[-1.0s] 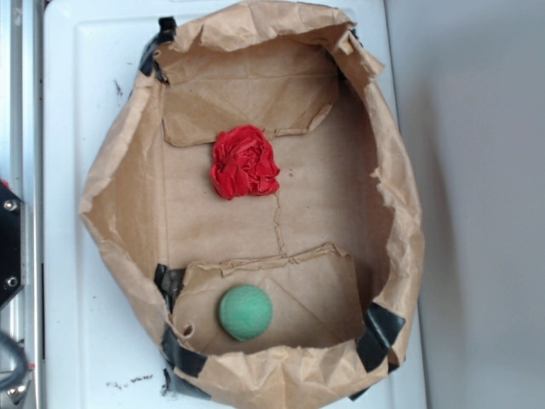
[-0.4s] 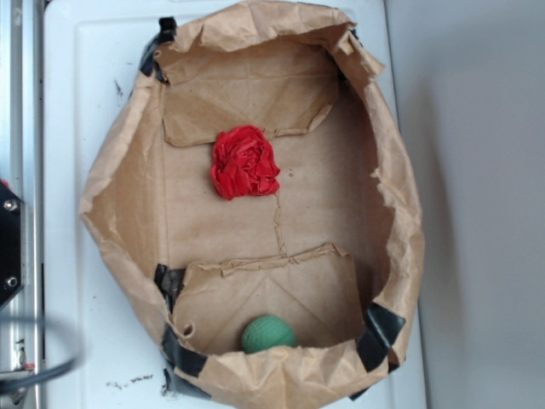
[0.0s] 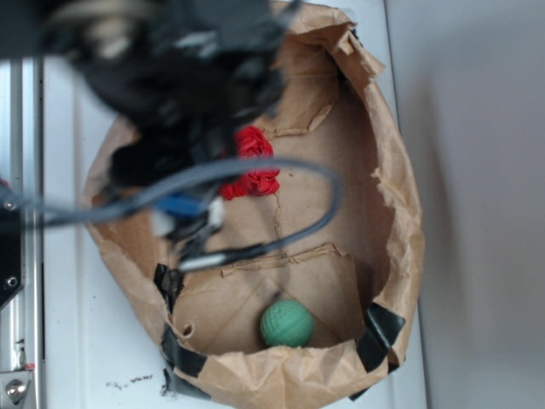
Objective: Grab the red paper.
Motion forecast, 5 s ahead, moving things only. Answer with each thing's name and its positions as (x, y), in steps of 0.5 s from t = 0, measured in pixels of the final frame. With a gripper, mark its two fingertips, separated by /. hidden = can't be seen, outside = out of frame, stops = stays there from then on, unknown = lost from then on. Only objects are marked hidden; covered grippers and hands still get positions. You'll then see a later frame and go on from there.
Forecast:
green ball: (287, 325) (275, 334) stops
black robot gripper: (162, 119)/(251, 111) (220, 90)/(313, 83) (213, 115)/(302, 115) (234, 126)/(314, 129) (240, 145)/(313, 152) (236, 141)/(307, 148) (227, 129)/(304, 138) (226, 116)/(306, 125) (230, 104)/(313, 112) (233, 102)/(317, 114) (240, 106)/(324, 120)

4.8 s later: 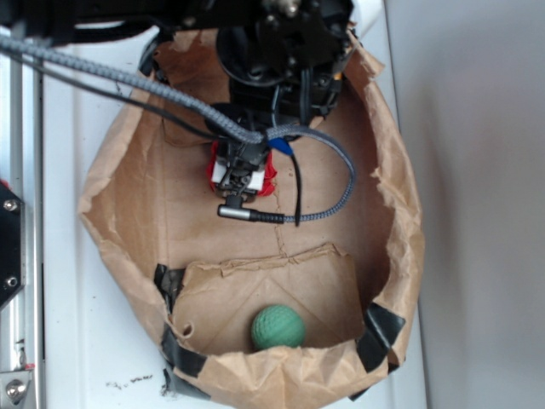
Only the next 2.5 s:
red crumpled paper: (241, 163) (241, 163) (241, 163) (238, 163) (235, 162) (217, 171)
black robot gripper: (234, 101)/(319, 114) (248, 115)/(331, 129) (260, 126)/(339, 140) (236, 149)/(308, 165) (229, 158)/(281, 173) (211, 169)/(254, 182)

